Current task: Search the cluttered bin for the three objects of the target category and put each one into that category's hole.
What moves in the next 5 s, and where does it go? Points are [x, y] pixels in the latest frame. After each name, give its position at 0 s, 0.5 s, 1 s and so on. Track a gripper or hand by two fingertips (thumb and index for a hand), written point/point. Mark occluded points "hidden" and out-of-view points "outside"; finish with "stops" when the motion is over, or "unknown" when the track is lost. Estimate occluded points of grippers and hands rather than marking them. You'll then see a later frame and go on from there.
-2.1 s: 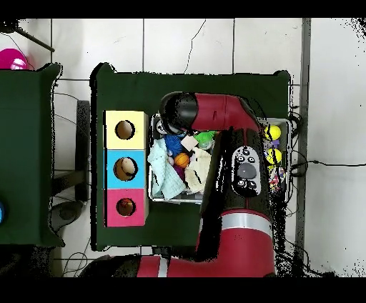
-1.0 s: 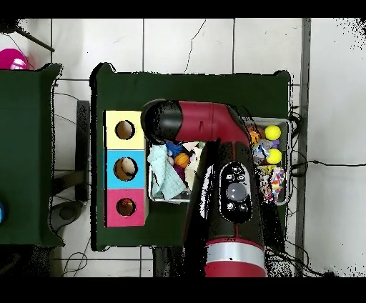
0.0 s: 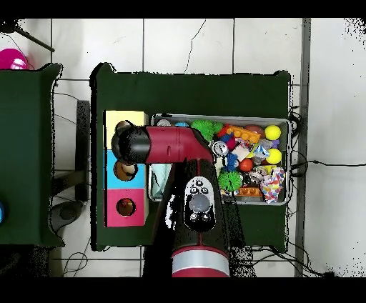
light blue cloth: [166, 170] [166, 170] [166, 170] [166, 170] [166, 170] [166, 169] [165, 166] [165, 166] [164, 163] stops
gripper: [154, 144]/[154, 144] [165, 146]/[165, 146] [177, 151]/[177, 151] [170, 165]/[170, 165] [166, 169]/[166, 169] [168, 168]/[169, 168] [168, 160]/[174, 169] [168, 159]/[174, 168] [168, 152]/[174, 161] [174, 150]/[178, 155] [177, 152]/[177, 152]

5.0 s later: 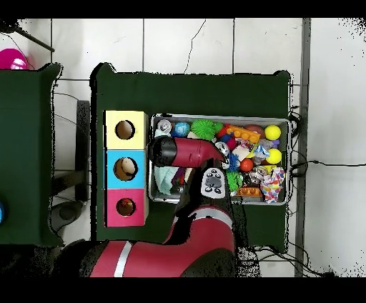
light blue cloth: [164, 162] [164, 162] [165, 162] [166, 155] [181, 138] [210, 119] [235, 119] [243, 118] [236, 103] stops
gripper: [177, 152]/[177, 152] [175, 153]/[175, 153] [174, 154]/[174, 154] [177, 142]/[177, 142] [203, 123]/[203, 123] [234, 118]/[234, 118] [262, 117]/[262, 117] [266, 109]/[266, 110] [249, 107]/[256, 119] [242, 110]/[250, 122] [227, 112]/[235, 123]

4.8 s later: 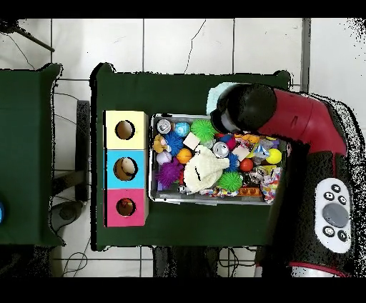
pink bowl: hidden hidden hidden hidden [1, 157] [1, 151] stops
gripper: [236, 112]/[244, 123] [209, 115]/[218, 125] [181, 123]/[190, 132] [179, 119]/[188, 128] [182, 123]/[190, 131] [177, 129]/[184, 138] [165, 134]/[172, 144] [173, 129]/[179, 139] [177, 133]/[182, 142] [168, 134]/[173, 143] [152, 129]/[157, 139]

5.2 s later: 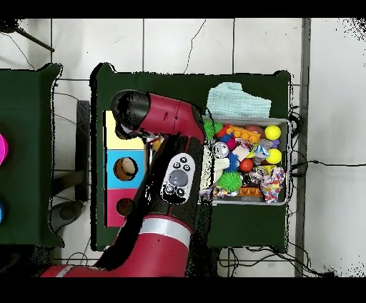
gripper: [150, 128]/[155, 138] [156, 126]/[161, 136] [158, 134]/[163, 143] [160, 145]/[164, 155] [166, 145]/[170, 155] [172, 144]/[175, 154] [171, 143]/[174, 153] [166, 142]/[170, 151] stops

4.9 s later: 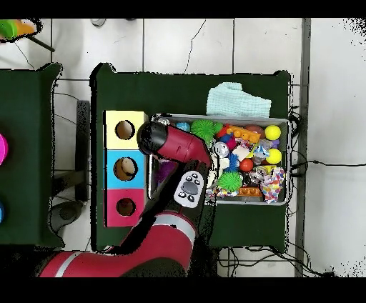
small tan plush toy: hidden hidden hidden hidden [154, 165] [155, 167] [163, 161] [166, 160] hidden hidden hidden
pink bowl: [2, 149] [2, 149] [2, 149] [2, 149] [2, 149] [2, 149] [2, 149] [2, 150] [2, 156] stops
green cup: [7, 29] hidden hidden hidden hidden hidden hidden hidden hidden [6, 117] [6, 117]
human hand: outside outside [0, 45]/[3, 50] outside outside outside outside outside [0, 119]/[2, 129] [0, 121]/[1, 129] outside
gripper: [165, 142]/[168, 152] [164, 142]/[167, 153] [164, 151]/[164, 151] [164, 151]/[164, 151] [165, 158]/[165, 158] [166, 164]/[166, 164] [176, 155]/[176, 155] [178, 155]/[178, 155] [170, 159]/[170, 159] [162, 166]/[162, 166] [169, 163]/[169, 163]

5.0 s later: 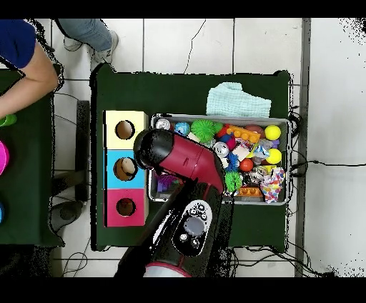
gripper: [169, 163]/[169, 163] [182, 158]/[182, 158] [184, 152]/[186, 159] [182, 150]/[185, 161] [182, 149]/[185, 160] [183, 148]/[186, 159] [180, 151]/[183, 161] [175, 155]/[177, 164] [173, 160]/[173, 160] [172, 162]/[172, 163] [171, 158]/[173, 168]

